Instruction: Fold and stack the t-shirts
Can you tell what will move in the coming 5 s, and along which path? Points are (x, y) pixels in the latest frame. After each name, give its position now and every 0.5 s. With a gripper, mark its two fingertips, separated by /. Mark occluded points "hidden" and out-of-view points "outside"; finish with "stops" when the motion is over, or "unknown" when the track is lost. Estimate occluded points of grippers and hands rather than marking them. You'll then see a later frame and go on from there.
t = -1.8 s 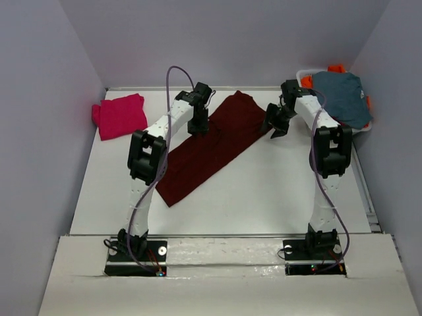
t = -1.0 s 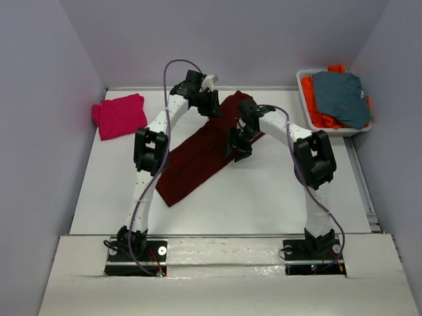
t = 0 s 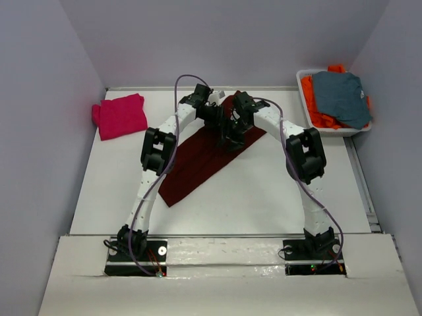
dark maroon t-shirt: (208, 148) (208, 148) (206, 148) (202, 148) (201, 148) (201, 148) (201, 148) (200, 149) (199, 150) stops
robot's left gripper: (224, 131)/(228, 131) (222, 131)/(227, 130) (212, 130)/(217, 129) (206, 129)/(211, 128) (204, 129)/(209, 127) (203, 128)/(208, 127) (203, 128)/(208, 127) (203, 128)/(207, 127) (199, 129)/(204, 128) stops
robot's right gripper: (216, 148)/(225, 151) (216, 156)/(224, 160) (215, 157)/(224, 161) (227, 159)/(236, 163) (225, 153)/(235, 156) (190, 173)/(200, 175) (183, 178)/(191, 181) (190, 187)/(198, 189) (205, 199)/(214, 201) (197, 183)/(207, 184) (185, 184)/(193, 187)

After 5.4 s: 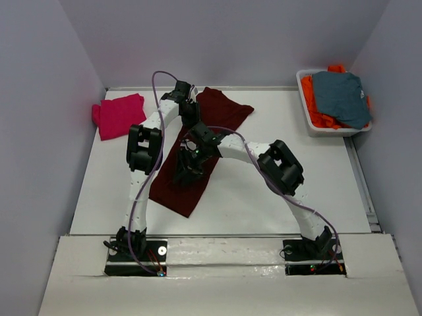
dark maroon t-shirt: (197, 151) (197, 151) (198, 153) (201, 158) (201, 161) (201, 160) (202, 158) stops
robot's left gripper: (197, 128)/(202, 127) (197, 128)/(201, 127) (195, 129)/(199, 128) (192, 134)/(197, 133) (191, 136)/(196, 135) (193, 133)/(198, 131) (194, 130)/(203, 128) (198, 128)/(207, 126) (192, 128)/(204, 126) (175, 162)/(189, 159) (166, 189)/(180, 186)
robot's right gripper: (173, 183)/(181, 186) (177, 192)/(185, 195) (192, 202)/(201, 204) (205, 211)/(214, 213) (216, 220)/(225, 221) (218, 221)/(228, 222) (218, 220)/(228, 221) (216, 217)/(228, 219) (216, 210)/(229, 211) (218, 213)/(233, 215) (218, 213)/(232, 217)

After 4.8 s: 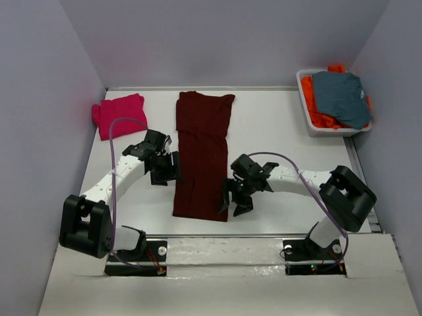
robot's left gripper: (168, 184)/(182, 181) (164, 201)/(178, 197) (169, 210)/(182, 205) (172, 216)/(185, 208) (176, 213)/(186, 206) (176, 212)/(186, 205) (172, 207)/(184, 201) (174, 210)/(184, 204) (179, 210)/(184, 207) (182, 208)/(182, 208) (182, 217)/(182, 217)
robot's right gripper: (218, 212)/(233, 216) (216, 211)/(229, 217) (214, 210)/(226, 217) (214, 210)/(225, 218) (211, 209)/(221, 216) (208, 206)/(218, 213) (209, 207)/(219, 214) (209, 207)/(219, 213) (212, 209)/(215, 211) (212, 208)/(212, 208) (220, 212)/(220, 212)

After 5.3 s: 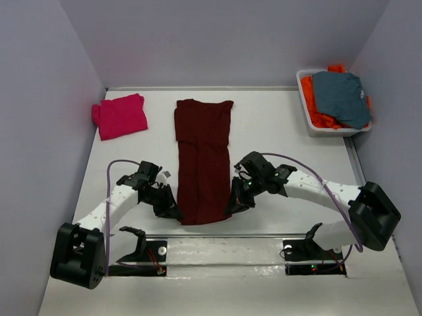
dark maroon t-shirt: (204, 161) (204, 154) (204, 145) (205, 140) stops
robot's left gripper: (182, 217)/(182, 217) (185, 191)/(185, 191) (192, 166)/(192, 166) (198, 147)/(198, 147) (191, 138)/(191, 138) (186, 142)/(190, 140) (177, 134)/(191, 127) (191, 145)/(205, 138) (193, 160)/(207, 154) (194, 166)/(207, 159) (193, 166)/(206, 159)
robot's right gripper: (224, 215)/(224, 215) (223, 214)/(223, 214) (220, 169)/(220, 169) (221, 145)/(221, 145) (220, 136)/(220, 136) (214, 134)/(220, 138) (214, 130)/(230, 139) (216, 140)/(220, 143) (212, 146)/(212, 146) (216, 137)/(216, 137) (224, 126)/(224, 127)

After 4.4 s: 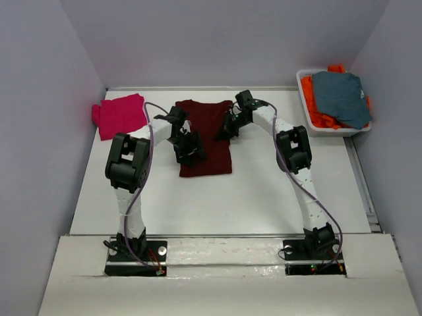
dark maroon t-shirt: (204, 138) (204, 138) (204, 138) (204, 138) (204, 138) (204, 138) (204, 138) (203, 139) (203, 139) (204, 140) (207, 155)
robot's left gripper: (194, 165)/(207, 159) (194, 166)/(207, 159) (187, 151)/(202, 146) (169, 180)/(184, 173) (171, 179)/(185, 171) (174, 174)/(187, 166) (181, 176)/(193, 166) (184, 177)/(194, 168) (190, 174)/(190, 174) (191, 176)/(191, 176) (192, 192)/(192, 192)
robot's right gripper: (214, 140)/(215, 140) (224, 126)/(224, 126) (227, 132)/(234, 138) (231, 170)/(241, 178) (229, 170)/(238, 177) (226, 169)/(235, 178) (223, 166)/(231, 174) (222, 164)/(228, 171) (226, 168)/(227, 170) (229, 172)/(229, 172) (234, 183)/(234, 183)

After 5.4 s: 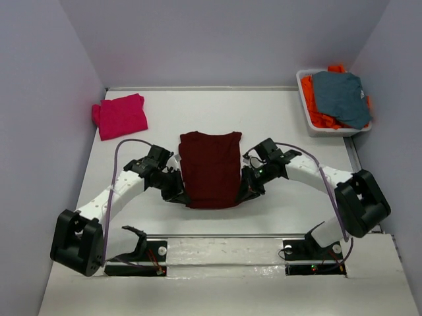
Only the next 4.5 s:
dark maroon t-shirt: (211, 171) (212, 163) (210, 149) (210, 136) (208, 134) (207, 130) (206, 126) stops
robot's left gripper: (188, 201)/(188, 201) (191, 179)/(191, 179) (198, 145)/(198, 145) (197, 123)/(197, 123) (192, 121)/(192, 121) (190, 117)/(190, 117) (175, 124)/(187, 117) (175, 112)/(188, 106) (198, 122)/(210, 118) (196, 130)/(208, 126)
robot's right gripper: (236, 202)/(236, 202) (234, 190)/(235, 190) (227, 161)/(228, 161) (233, 130)/(233, 130) (225, 120)/(226, 121) (222, 111)/(223, 112) (214, 101)/(227, 108) (217, 111)/(226, 118) (219, 108)/(227, 114) (221, 114)/(223, 116)

